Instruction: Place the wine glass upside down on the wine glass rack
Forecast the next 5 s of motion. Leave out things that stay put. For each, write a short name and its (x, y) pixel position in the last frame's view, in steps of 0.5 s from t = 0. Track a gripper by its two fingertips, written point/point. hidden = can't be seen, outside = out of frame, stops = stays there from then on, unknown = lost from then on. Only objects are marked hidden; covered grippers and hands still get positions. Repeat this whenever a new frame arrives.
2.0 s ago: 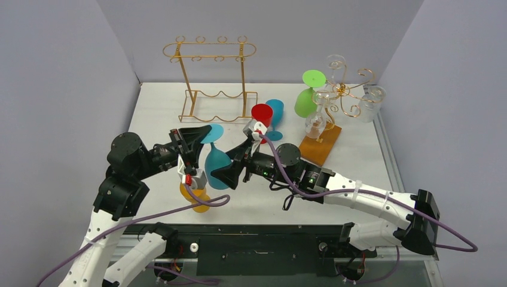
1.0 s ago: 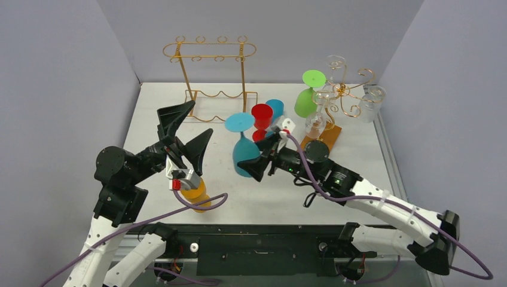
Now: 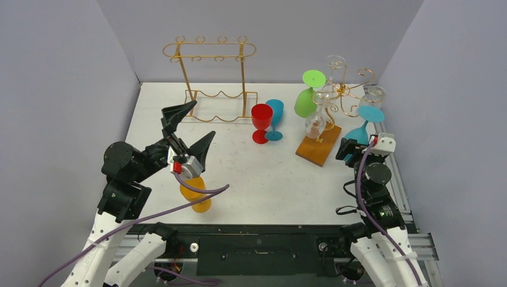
teal wine glass: (360, 133) (358, 125) (349, 119) (347, 124) (347, 129) (347, 131) (347, 133) (346, 134) (343, 132) stops
robot's left gripper: (197, 102)/(215, 131) (198, 101)/(216, 131) (197, 101)/(216, 130) (197, 101)/(215, 129) (197, 102)/(215, 131) (200, 100)/(218, 129) (221, 75)/(237, 104) (267, 60)/(280, 89) (319, 67)/(328, 93) (328, 77)/(336, 98) (325, 79)/(332, 97)
robot's right gripper: (344, 139)/(366, 143) (344, 131)/(364, 135) (334, 126)/(354, 127) (329, 128)/(350, 126) (332, 134)/(352, 135) (331, 134)/(353, 137) (332, 137)/(353, 141) (331, 139)/(352, 143) (327, 137)/(348, 140) (325, 137)/(345, 140) (322, 141)/(341, 144)

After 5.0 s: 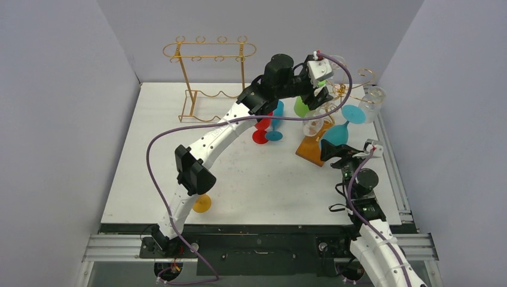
teal wine glass: (340, 129) (341, 126) (344, 120) stops
rectangular gold wire rack: (213, 82) (213, 82) (213, 82) (213, 82) (213, 82) (213, 82) (212, 83) (207, 91) (202, 100) (198, 107) (198, 107)
robot's left gripper: (325, 79)/(332, 97) (323, 80)/(331, 98) (320, 78)/(329, 101) (311, 67)/(324, 93) (238, 30)/(260, 51) (170, 37)/(192, 49) (184, 56)/(199, 74) (190, 52)/(191, 53) (184, 70)/(184, 72) (171, 85)/(173, 92) (162, 82)/(176, 106)
robot's right gripper: (322, 141)/(341, 144) (309, 166)/(324, 171) (297, 180)/(313, 184) (303, 156)/(323, 159) (307, 126)/(328, 126) (284, 127)/(303, 124) (278, 129)/(296, 126) (267, 131)/(285, 127) (262, 131)/(279, 127) (252, 128)/(268, 124) (242, 123)/(255, 119)

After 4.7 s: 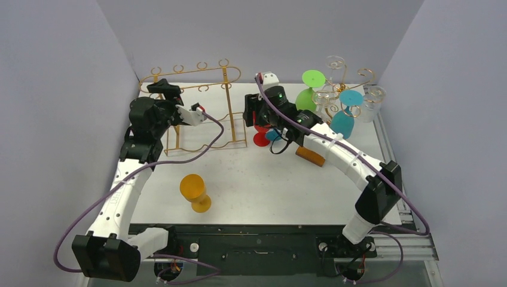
red wine glass: (262, 124) (262, 124) (262, 124) (262, 124) (261, 126) (258, 125) (250, 118) (239, 113) (231, 111) (216, 93) (192, 54)
robot's left gripper: (165, 80)/(174, 102) (158, 80)/(177, 104) (161, 88)/(185, 110) (159, 91)/(186, 111) (158, 90)/(186, 110) (163, 93)/(190, 114) (177, 105)/(199, 122) (195, 111)/(207, 121) (200, 107)/(201, 108) (173, 66)/(174, 67) (149, 21)/(150, 22)
robot's right gripper: (244, 117)/(258, 113) (243, 126)/(255, 122) (244, 124)/(256, 120) (246, 119)/(257, 115) (250, 124)/(253, 123) (252, 127)/(254, 126) (261, 110)/(262, 109) (244, 116)/(246, 114) (237, 121)/(239, 119) (233, 130)/(248, 117) (253, 133)/(267, 125)

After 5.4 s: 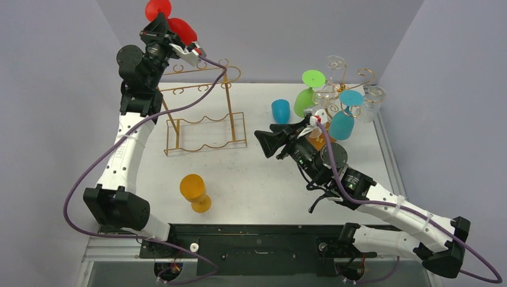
red wine glass: (174, 25) (175, 31) (178, 44) (180, 59) (182, 71) (182, 78) (183, 83) stops
robot's left gripper: (162, 13)/(163, 14) (166, 14)/(166, 15) (174, 33)/(175, 34) (177, 45)/(178, 46) (178, 53)/(178, 54) (179, 59)/(179, 60) (178, 60)/(179, 63) (178, 60)/(180, 73) (175, 54)/(179, 76) (166, 46)/(177, 71) (155, 73)/(184, 93)
robot's right gripper: (256, 131)/(270, 124) (259, 127)/(270, 123) (260, 128)/(270, 124) (260, 129)/(270, 126) (261, 128)/(271, 125) (262, 129)/(271, 127) (262, 130)/(271, 127) (262, 130)/(272, 128) (263, 131)/(273, 128) (262, 131)/(275, 130) (263, 143)/(277, 141)

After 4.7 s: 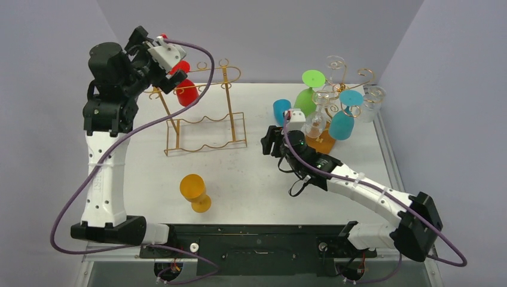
blue wine glass: (281, 117) (282, 118) (283, 118) (282, 119) (273, 121) (268, 137) (264, 157) (253, 149) (241, 132) (237, 132) (244, 161)
robot's left gripper: (154, 41)/(179, 68) (159, 80)/(188, 98) (160, 92)/(188, 110) (160, 92)/(188, 111) (160, 94)/(188, 114) (161, 96)/(188, 116) (162, 98)/(189, 119) (168, 105)/(192, 131) (177, 119)/(196, 149) (181, 119)/(199, 154) (187, 117)/(198, 154)
robot's right gripper: (263, 140)/(277, 139) (266, 140)/(280, 137) (271, 129)/(284, 126) (278, 130)/(290, 128) (280, 130)/(286, 129) (274, 155)/(279, 153) (271, 171)/(274, 170) (261, 175)/(264, 173) (253, 140)/(256, 139) (239, 143)/(241, 140) (265, 177)/(266, 172)

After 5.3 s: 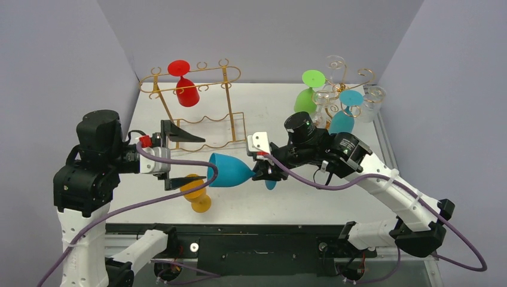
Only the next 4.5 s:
blue wine glass: (238, 171) (230, 173) (226, 175) (221, 177) (215, 180) (211, 147) (207, 141) (204, 134) (207, 85) (210, 56)
robot's left gripper: (206, 141)/(207, 174) (207, 156)/(208, 183) (204, 150)/(206, 185) (206, 152)/(208, 182) (207, 162)/(207, 164) (196, 135)/(197, 136) (191, 132)/(192, 133) (185, 122)/(196, 141) (167, 114)/(188, 143) (129, 90)/(168, 106)
robot's right gripper: (252, 178)/(251, 173) (246, 179)/(245, 174) (250, 186)/(249, 181) (244, 185)/(243, 180) (231, 179)/(228, 164) (241, 133)/(252, 113) (237, 122)/(244, 112) (233, 112)/(234, 110) (245, 62)/(247, 60) (225, 46)/(226, 44)

